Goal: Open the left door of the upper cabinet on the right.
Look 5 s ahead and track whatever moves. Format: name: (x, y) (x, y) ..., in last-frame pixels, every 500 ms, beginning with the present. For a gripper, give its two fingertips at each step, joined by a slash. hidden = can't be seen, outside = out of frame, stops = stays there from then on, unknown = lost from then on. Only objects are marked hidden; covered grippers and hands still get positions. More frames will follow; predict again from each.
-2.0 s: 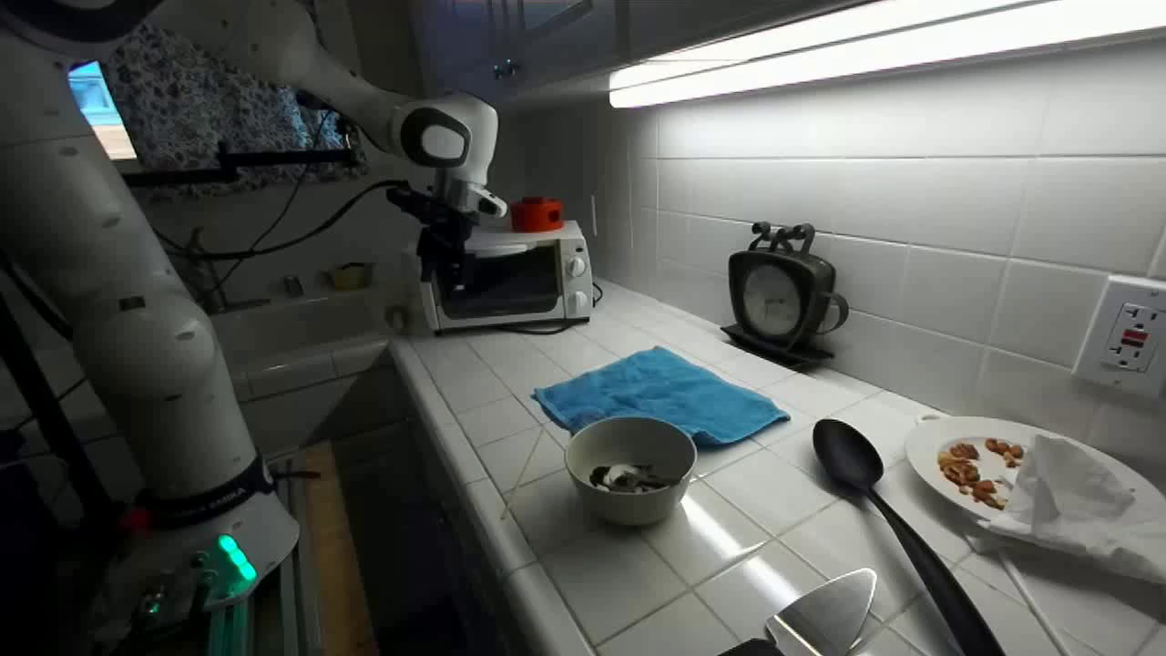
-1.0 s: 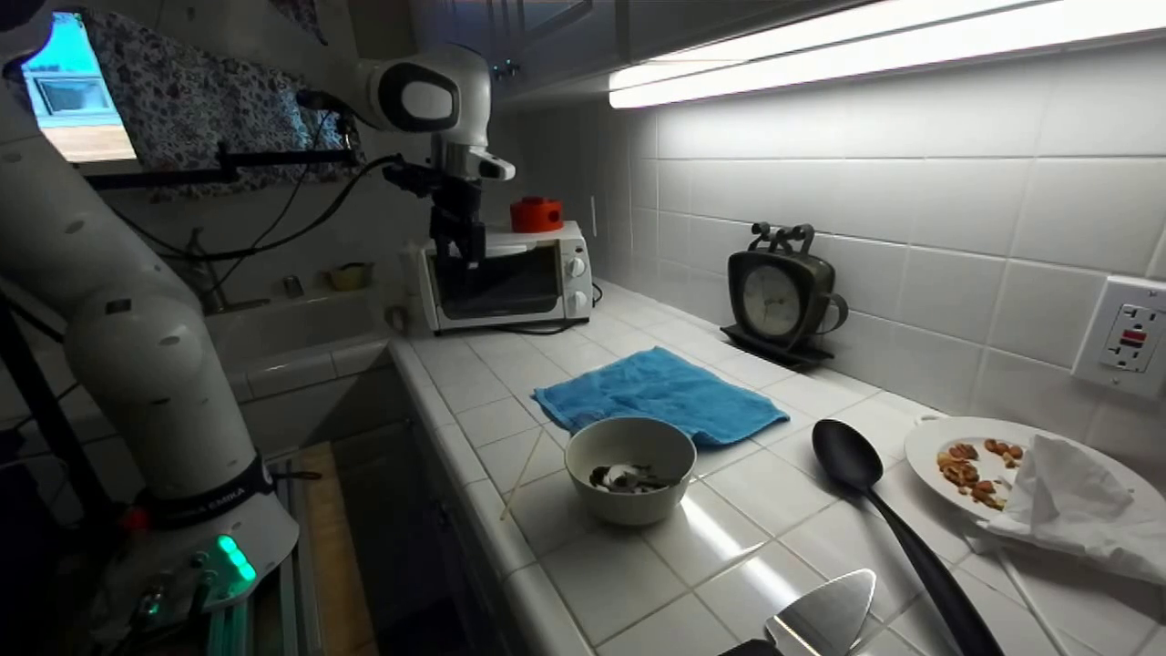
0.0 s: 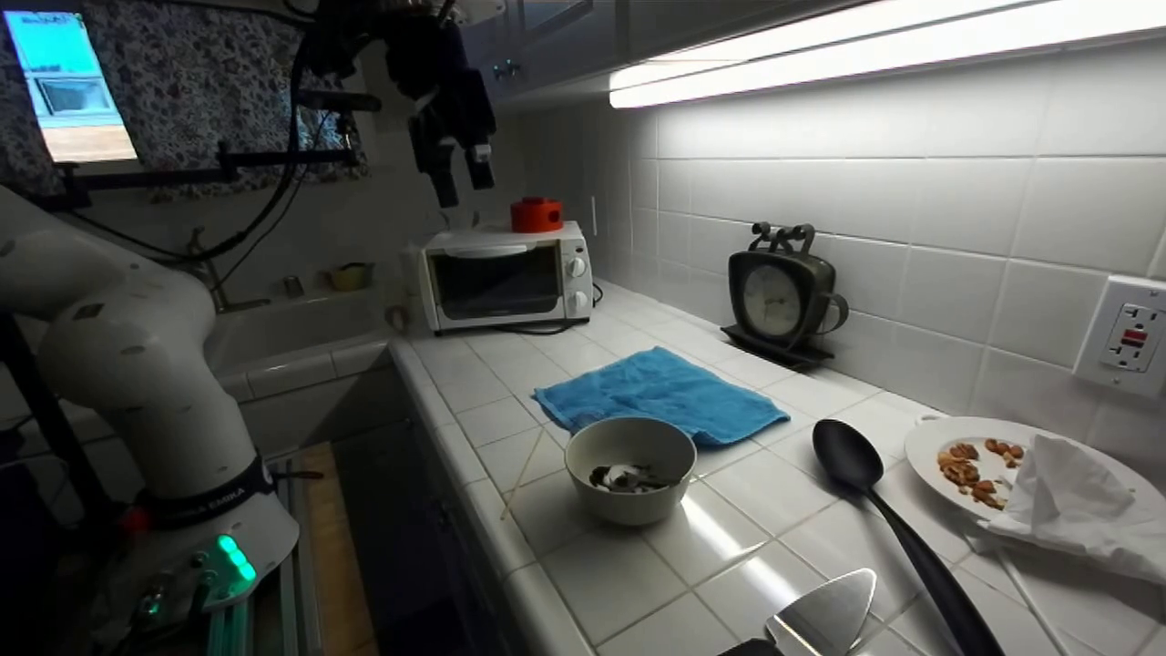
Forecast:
gripper: (484, 187)/(453, 206) (506, 132)/(474, 167) (517, 119)/(483, 157) (588, 27)/(539, 89) outside outside outside outside outside outside outside

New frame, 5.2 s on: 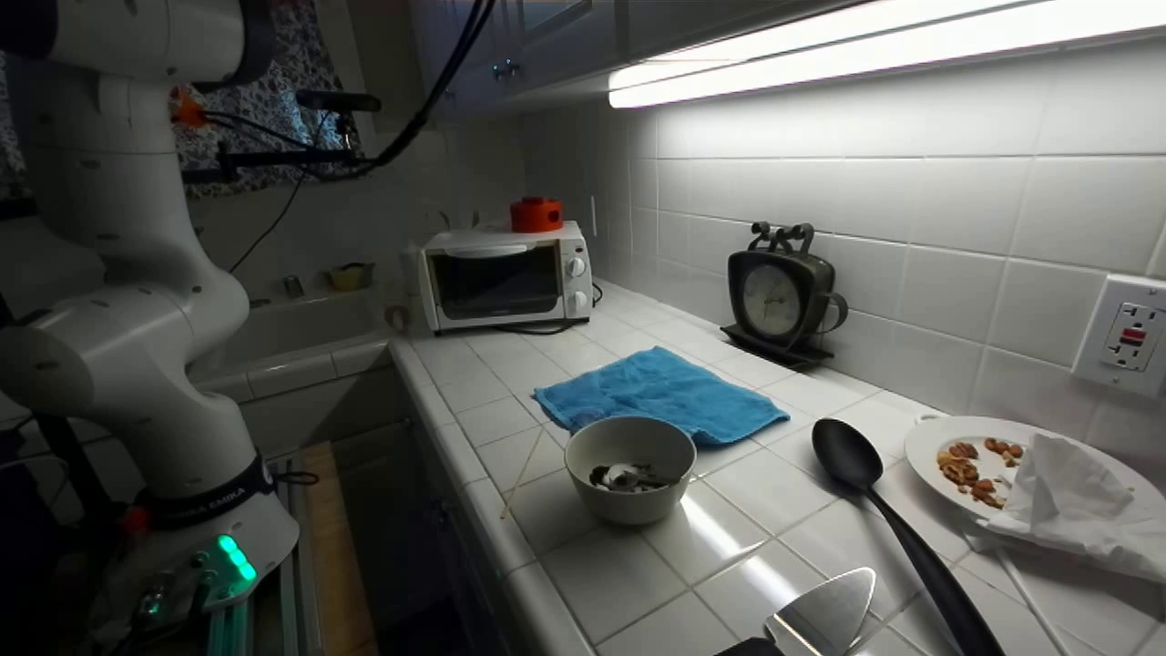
white cabinet door: (681, 18) (681, 18) (681, 18) (681, 18) (677, 19) (671, 20) (656, 22) (641, 24) (616, 25) (575, 23) (534, 22)

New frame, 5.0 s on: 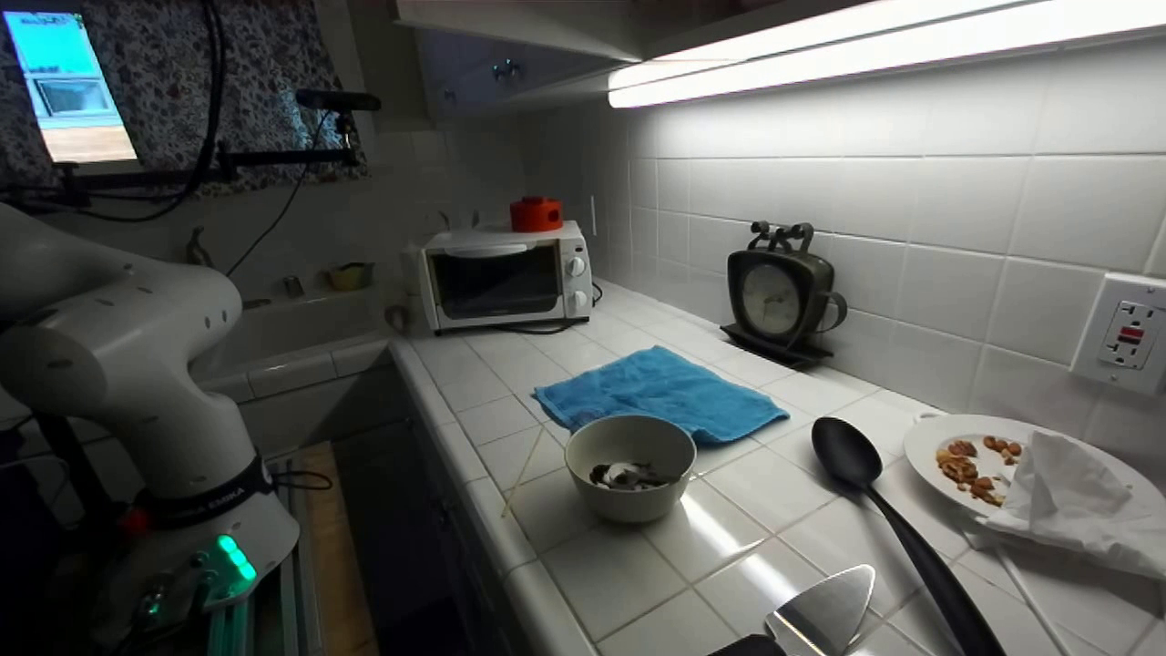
white cabinet door: (534, 22) (477, 28) (470, 33) stops
gripper: outside (340, 21)/(365, 18) (336, 39)/(354, 47) (340, 41)/(356, 54) (343, 10)/(362, 43) outside/(404, 31) (390, 10)/(375, 36) outside outside outside/(266, 0) outside

